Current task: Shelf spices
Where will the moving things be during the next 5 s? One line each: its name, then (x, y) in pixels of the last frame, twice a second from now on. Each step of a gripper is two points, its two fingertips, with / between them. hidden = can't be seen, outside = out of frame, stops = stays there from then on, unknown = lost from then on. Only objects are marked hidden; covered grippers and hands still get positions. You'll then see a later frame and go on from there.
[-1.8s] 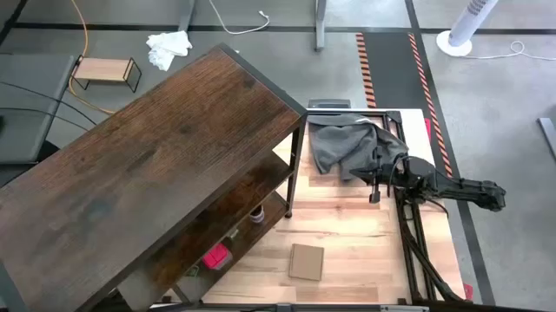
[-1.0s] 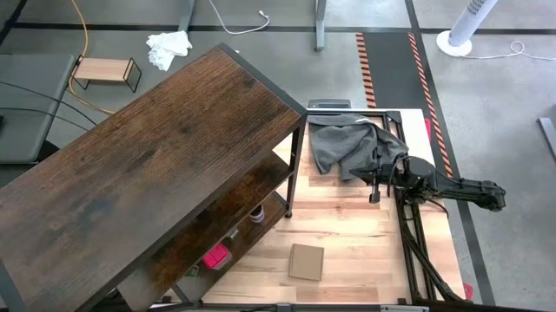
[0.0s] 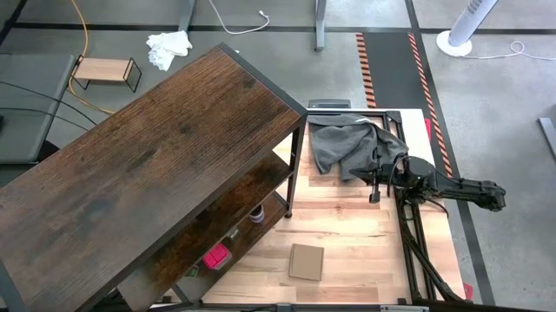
dark wooden shelf unit: (149, 191) (149, 191) (149, 191) (149, 191) (149, 191) (149, 191) (149, 191) (150, 191) (150, 190) (151, 189) (176, 167)
red-lidded spice container: (217, 257) (217, 257) (217, 257) (217, 257) (217, 257) (217, 257) (217, 257) (217, 256) (218, 256) (218, 256) (229, 239)
green-capped spice jar: (231, 230) (231, 230) (231, 230) (231, 230) (231, 230) (231, 230) (231, 230) (231, 230) (232, 229) (232, 229) (242, 213)
black-capped purple spice jar: (256, 211) (256, 211) (256, 211) (256, 211) (256, 211) (256, 211) (256, 211) (256, 211) (257, 211) (257, 211) (268, 198)
dark green spice tin: (189, 269) (189, 269) (189, 269) (189, 269) (189, 269) (189, 269) (189, 269) (189, 269) (189, 268) (189, 268) (200, 251)
robot's left gripper: (210, 172)/(209, 172) (210, 172)/(210, 172) (210, 172)/(209, 172) (210, 172)/(210, 172) (210, 172)/(210, 172) (205, 167)/(205, 167) (193, 142)/(192, 142) (218, 177)/(218, 177) (240, 165)/(240, 165) (254, 160)/(254, 160) (265, 148)/(265, 148)
robot's right gripper: (349, 171)/(349, 171) (349, 171)/(349, 171) (349, 172)/(349, 171) (349, 170)/(349, 170) (390, 149)/(390, 149) (367, 134)/(367, 134) (359, 131)/(359, 131) (353, 138)/(353, 138) (351, 146)/(351, 146) stops

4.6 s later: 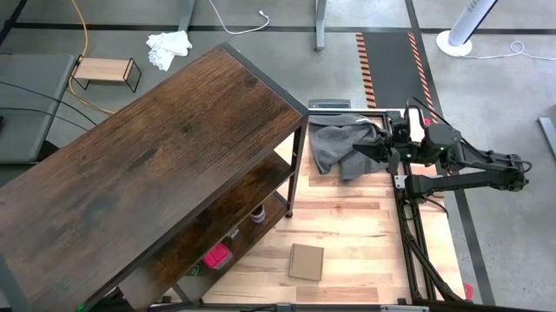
dark wooden shelf unit: (151, 189) (182, 161) (213, 133) (240, 109) (244, 106) stops
red-lidded spice container: (218, 256) (231, 235) (245, 215) (257, 196) stops
green-capped spice jar: (232, 229) (245, 210) (258, 190) (270, 173) stops
black-capped purple spice jar: (257, 211) (270, 194) (284, 177) (296, 161) stops
dark green spice tin: (189, 268) (202, 246) (215, 225) (227, 206) (229, 204) stops
robot's left gripper: (257, 160)/(257, 160) (267, 143)/(267, 143) (287, 128)/(287, 128) (309, 118)/(309, 118) (285, 112)/(285, 112) (217, 148)/(217, 148) (175, 169)/(175, 169) (175, 197)/(175, 197) (183, 189)/(183, 189) (182, 176)/(182, 176) (172, 189)/(172, 189)

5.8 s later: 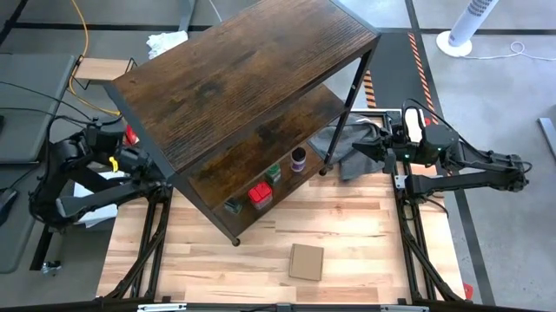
dark wooden shelf unit: (246, 107) (250, 113) (257, 123) (256, 121) (256, 119) (255, 119) (255, 119) (255, 119) (253, 113) (251, 106) (248, 99)
red-lidded spice container: (261, 195) (266, 201) (275, 211) (274, 208) (273, 206) (273, 205) (273, 205) (273, 205) (269, 200) (264, 193) (259, 186)
dark green spice tin: (232, 206) hidden hidden hidden hidden hidden hidden hidden hidden hidden (229, 193)
robot's left gripper: (176, 178)/(176, 178) (166, 195)/(166, 195) (176, 226)/(176, 226) (194, 218)/(194, 218) (190, 197)/(190, 197) (176, 215)/(176, 215) (180, 277)/(180, 277) (236, 261)/(236, 261) (241, 224)/(241, 224) (216, 190)/(216, 190) (199, 162)/(199, 162)
robot's right gripper: (350, 145)/(350, 145) (350, 145)/(350, 145) (350, 147)/(350, 147) (341, 166)/(341, 166) (319, 201)/(319, 201) (315, 195)/(315, 195) (314, 190)/(314, 190) (316, 196)/(316, 196) (316, 196)/(316, 196) (314, 190)/(314, 190) (312, 187)/(312, 187)

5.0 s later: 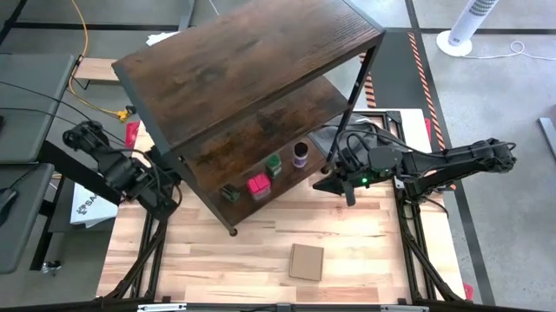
dark wooden shelf unit: (248, 99) (244, 87) (239, 80) (238, 79) (238, 79) (242, 81) (251, 84) (261, 86) (272, 84) stops
red-lidded spice container: (259, 186) (253, 178) (248, 171) (248, 170) (248, 170) (248, 172) (252, 175) (254, 177) stops
green-capped spice jar: (274, 166) (269, 158) (266, 153) (265, 151) (265, 151) (268, 154) (272, 158) (275, 162) (279, 164) stops
black-capped purple spice jar: (301, 155) (297, 151) (293, 147) (293, 145) (293, 145) (295, 149) (300, 154) (304, 161) (308, 169) stops
dark green spice tin: (229, 193) (223, 179) (218, 170) (217, 169) (217, 169) (220, 170) (223, 171) (226, 169) (230, 162) stops
small pale spice bottle: hidden hidden (280, 127) (280, 125) (280, 125) (283, 128) (290, 133) (297, 139) (307, 145) stops
robot's left gripper: (199, 162)/(199, 162) (192, 145)/(192, 145) (187, 134)/(187, 134) (188, 133)/(188, 133) (190, 134)/(190, 134) (190, 133)/(190, 133) (193, 130)/(193, 130) (202, 127)/(202, 127) (211, 115)/(211, 115) (208, 121)/(208, 121) (193, 134)/(193, 134)
robot's right gripper: (312, 187)/(312, 187) (312, 186)/(312, 186) (332, 166)/(332, 166) (361, 109)/(361, 109) (328, 101)/(328, 101) (330, 113)/(330, 113) (337, 123)/(337, 123) (341, 136)/(341, 136) (345, 148)/(345, 148) (344, 146)/(344, 146) (350, 159)/(350, 159)

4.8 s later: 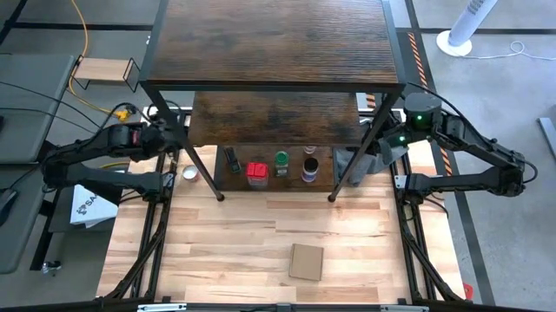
dark wooden shelf unit: (274, 83) (274, 83) (274, 83) (274, 83) (274, 83) (274, 83) (274, 83) (276, 81) (280, 76) (282, 73) (283, 70)
red-lidded spice container: (257, 174) (257, 174) (257, 174) (257, 174) (257, 174) (257, 174) (257, 174) (259, 173) (263, 169) (266, 166) (268, 164)
green-capped spice jar: (281, 164) (281, 164) (281, 164) (281, 164) (281, 164) (281, 164) (281, 164) (283, 162) (286, 157) (287, 151) (288, 148)
black-capped purple spice jar: (309, 170) (309, 170) (309, 170) (309, 170) (309, 170) (309, 170) (309, 170) (311, 167) (313, 159) (315, 151) (316, 146)
small pale spice bottle: (309, 146) (309, 146) (309, 146) (309, 146) (309, 146) (309, 146) (309, 146) (310, 143) (310, 136) (309, 130) (308, 126)
robot's left gripper: (199, 129)/(199, 129) (194, 151)/(194, 151) (187, 203)/(187, 203) (180, 258)/(180, 258) (187, 279)/(187, 279) (189, 255)/(189, 255) (220, 239)/(220, 239) (240, 238)/(240, 238) (249, 245)/(249, 245) (251, 234)/(251, 234) (210, 201)/(210, 201)
robot's right gripper: (345, 150)/(345, 150) (366, 162)/(366, 162) (410, 173)/(410, 173) (399, 175)/(399, 175) (376, 201)/(376, 201) (372, 299)/(372, 299) (329, 218)/(329, 218) (339, 184)/(339, 184) (350, 156)/(350, 156) (340, 160)/(340, 160) (335, 206)/(335, 206)

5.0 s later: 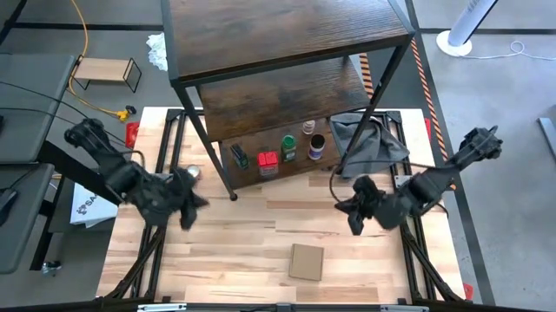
dark wooden shelf unit: (283, 70) (283, 70) (293, 75) (289, 94) stops
red-lidded spice container: (268, 164) (268, 164) (276, 167) (281, 184) stops
green-capped spice jar: (288, 148) (288, 148) (295, 151) (296, 164) stops
dark green spice tin: (240, 157) (240, 157) (247, 164) (251, 188) stops
robot's left gripper: (210, 201)/(210, 201) (216, 156)/(216, 156) (235, 174)/(235, 174) (238, 213)/(238, 213) (231, 212)/(231, 212) stops
robot's right gripper: (335, 206)/(335, 206) (333, 197)/(333, 197) (327, 207)/(327, 207) (327, 194)/(327, 194) (334, 182)/(334, 182) (327, 169)/(340, 161) (318, 154)/(335, 146) (314, 146)/(331, 140) (311, 148)/(327, 142) (326, 152)/(337, 146) (348, 213)/(358, 205)

